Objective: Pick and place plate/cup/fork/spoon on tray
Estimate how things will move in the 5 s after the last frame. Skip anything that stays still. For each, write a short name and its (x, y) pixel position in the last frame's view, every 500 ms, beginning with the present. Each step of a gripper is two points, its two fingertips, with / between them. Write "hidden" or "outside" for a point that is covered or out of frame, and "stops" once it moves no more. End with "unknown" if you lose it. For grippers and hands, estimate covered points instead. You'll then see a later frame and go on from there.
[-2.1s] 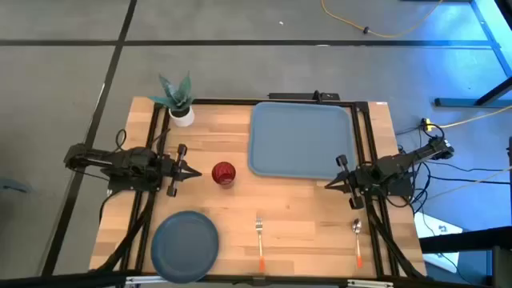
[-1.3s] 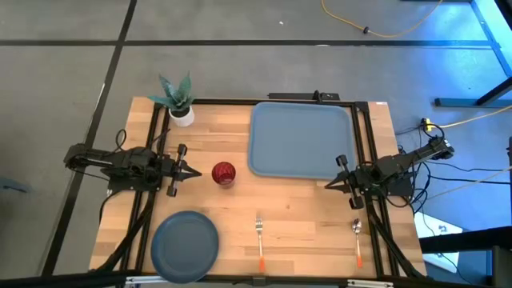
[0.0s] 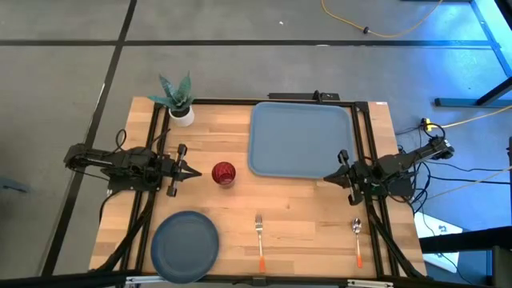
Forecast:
blue rectangular tray: (302, 140) (302, 140) (302, 140) (302, 140) (302, 140) (302, 140) (302, 140) (302, 140) (301, 141) (291, 150) (286, 158)
robot's left gripper: (202, 175)/(202, 175) (202, 161)/(202, 161) (197, 149)/(197, 149) (193, 150)/(193, 150) (198, 155)/(198, 155) (198, 155)/(198, 155) (198, 150)/(198, 150) stops
robot's right gripper: (324, 178)/(324, 178) (325, 160)/(325, 159) (327, 153)/(327, 153) (324, 161)/(324, 161) (320, 163)/(321, 162) (315, 161)/(316, 160) (303, 152)/(303, 152) (299, 138)/(299, 138) (297, 143)/(297, 143) (288, 153)/(288, 153) (285, 162)/(285, 162)

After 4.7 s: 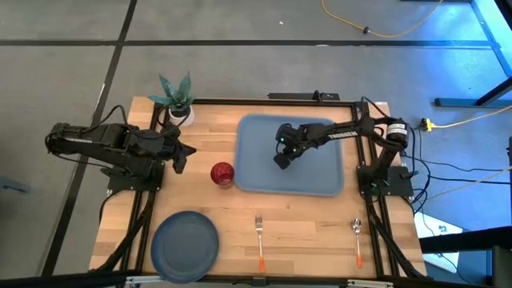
blue rectangular tray: (289, 154) (284, 160) (278, 166) (275, 168) stops
red translucent cup: (222, 175) (217, 176) (210, 176) (207, 176) (205, 176) (205, 176) (205, 176) (205, 176) (205, 176) (205, 176) (205, 170)
robot's left gripper: (197, 150)/(197, 150) (197, 150)/(197, 150) (197, 150)/(197, 150) (197, 150)/(197, 150) (197, 151)/(197, 151) (196, 152)/(196, 152) (191, 156)/(192, 159) (195, 160)/(196, 164) (202, 162)/(203, 166) (204, 161)/(204, 165) (203, 157)/(204, 160)
robot's right gripper: (286, 157)/(286, 157) (283, 164)/(283, 164) (274, 173)/(274, 173) (265, 173)/(265, 173) (259, 170)/(259, 170) (259, 157)/(259, 157) (253, 133)/(253, 133) (263, 120)/(263, 120) (265, 117)/(265, 117) stops

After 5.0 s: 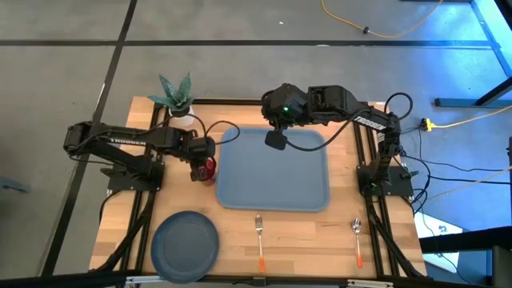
red translucent cup: (205, 170) (205, 169) (204, 169) (204, 170) (210, 158) (225, 149) (234, 143) stops
robot's left gripper: (203, 157)/(204, 160) (204, 155)/(204, 159) (203, 156)/(203, 160) (203, 162)/(204, 162) (212, 146)/(212, 146) (232, 136)/(232, 136) (238, 131)/(238, 131) stops
robot's right gripper: (265, 117)/(265, 117) (265, 117)/(265, 117) (265, 117)/(265, 117) (266, 118)/(266, 117) (268, 121)/(268, 121) (277, 133)/(277, 133) stops

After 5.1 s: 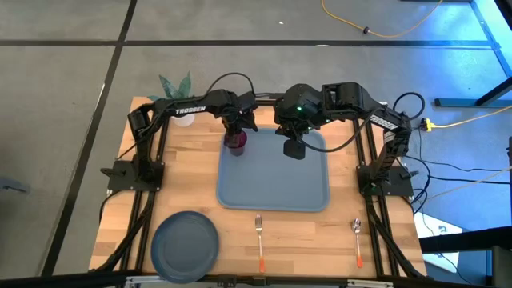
robot's left gripper: (238, 131)/(238, 132) (237, 127)/(237, 129) (236, 127)/(236, 129) (237, 122)/(237, 124) (233, 135)/(233, 137) (223, 160)/(222, 162) (193, 193)/(192, 196) (192, 205)/(191, 208) (199, 213)/(198, 216) stops
robot's right gripper: (277, 133)/(277, 133) (277, 133)/(277, 133) (277, 133)/(277, 133) (277, 134)/(277, 134) (286, 154)/(286, 154) (303, 159)/(303, 159) (304, 160)/(304, 159) (297, 184)/(296, 184) stops

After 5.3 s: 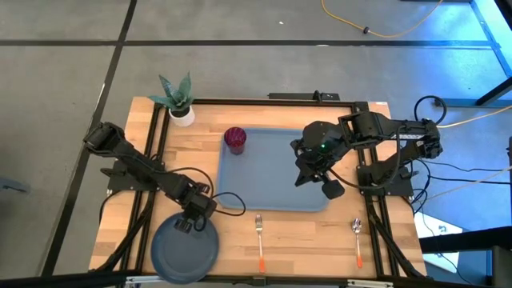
dark blue round plate: (185, 247) (202, 236) (219, 225) (239, 212) (266, 186) (272, 171) stops
robot's left gripper: (200, 213)/(199, 215) (200, 213)/(199, 214) (209, 205)/(209, 206) (235, 169)/(235, 169) (252, 160)/(252, 160) (253, 146)/(253, 146) (254, 148)/(254, 148) (254, 148)/(255, 149) (260, 147)/(260, 149) (250, 172)/(250, 172) (242, 163)/(242, 163)
robot's right gripper: (297, 186)/(297, 186) (297, 186)/(297, 186) (297, 186)/(297, 186) (306, 182)/(306, 182) (312, 172)/(311, 172) (312, 172)/(312, 172) (312, 172)/(312, 172) (312, 172)/(312, 172) (312, 172)/(312, 172) (318, 170)/(318, 170) (319, 183)/(319, 182)

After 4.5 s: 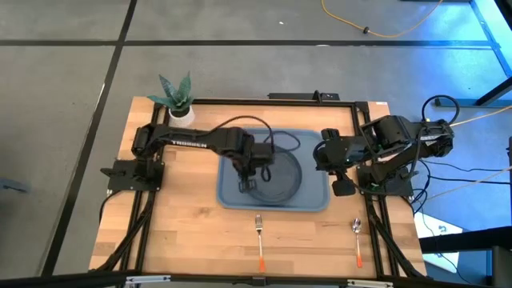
robot's left gripper: (250, 172)/(250, 172) (242, 163)/(242, 163) (223, 165)/(224, 165) (220, 171)/(220, 171) (222, 167)/(222, 167) (224, 163)/(224, 163) (228, 170)/(228, 170) (232, 173)/(232, 173) stops
robot's right gripper: (318, 170)/(318, 170) (319, 183)/(319, 182) (309, 193)/(309, 193) (339, 209)/(339, 209) (361, 227)/(362, 227) (356, 232)/(362, 231) (357, 239)/(363, 238) stops

